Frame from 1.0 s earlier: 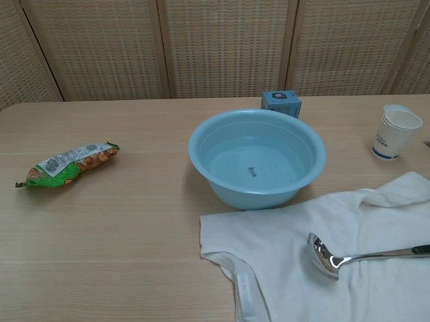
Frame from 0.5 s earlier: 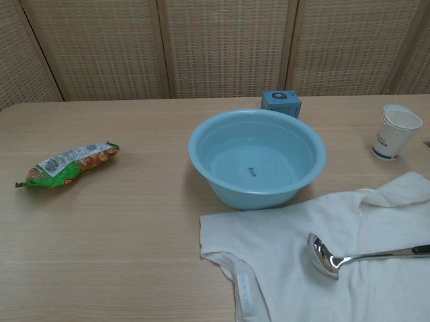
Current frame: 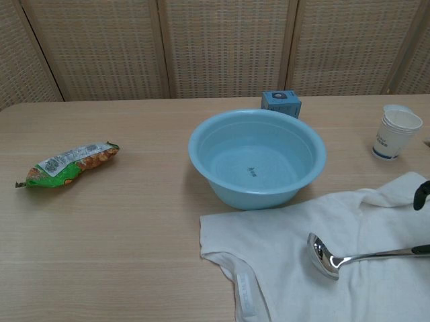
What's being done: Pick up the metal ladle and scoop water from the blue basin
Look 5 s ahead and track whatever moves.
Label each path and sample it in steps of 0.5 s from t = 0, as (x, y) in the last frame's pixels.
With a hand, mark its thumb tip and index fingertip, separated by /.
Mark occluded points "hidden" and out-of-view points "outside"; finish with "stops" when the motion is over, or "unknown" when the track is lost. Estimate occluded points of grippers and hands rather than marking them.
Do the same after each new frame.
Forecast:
metal ladle: (383, 255) (383, 255) (383, 255) (383, 255) (375, 248) (376, 242) (357, 200) (333, 145) (303, 120) (298, 132) (295, 148)
five-fingered robot hand: (429, 231)/(417, 207) (427, 258)/(407, 235) (426, 260)/(410, 240) (427, 258)/(416, 245) (427, 240)/(421, 233) (425, 215)/(421, 206) (419, 174)/(406, 162) (390, 116)/(378, 108) (336, 89)/(337, 78) (322, 97)/(325, 89) (318, 118)/(321, 109)

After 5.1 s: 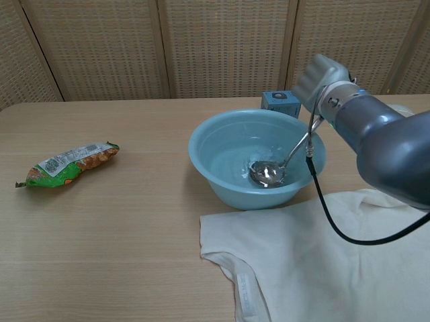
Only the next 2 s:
metal ladle: (294, 150) (289, 160) (296, 136) (308, 113) (315, 95)
five-fingered robot hand: (317, 122)/(320, 113) (316, 131)/(319, 125) (324, 111)/(329, 102) (336, 93)/(339, 82) (342, 74)/(344, 65)

